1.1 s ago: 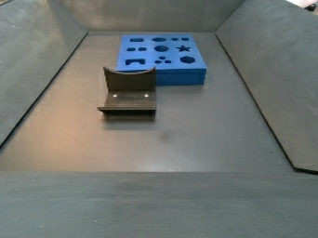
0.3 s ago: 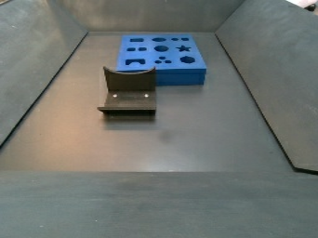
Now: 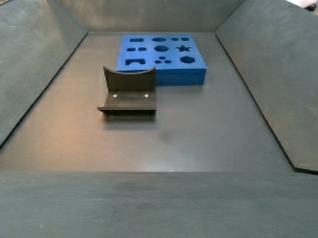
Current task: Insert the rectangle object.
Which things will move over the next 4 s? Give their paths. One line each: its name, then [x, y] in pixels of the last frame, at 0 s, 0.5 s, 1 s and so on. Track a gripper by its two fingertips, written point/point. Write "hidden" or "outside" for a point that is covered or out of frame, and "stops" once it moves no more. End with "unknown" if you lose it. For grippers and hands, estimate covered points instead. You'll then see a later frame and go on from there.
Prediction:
light blue rectangular peg: hidden hidden hidden hidden [138, 0] [129, 2] [127, 11] [132, 19] [136, 23]
robot gripper: outside outside outside outside outside outside [126, 11]/[126, 8] [131, 18]/[131, 15] [135, 22]/[136, 19]

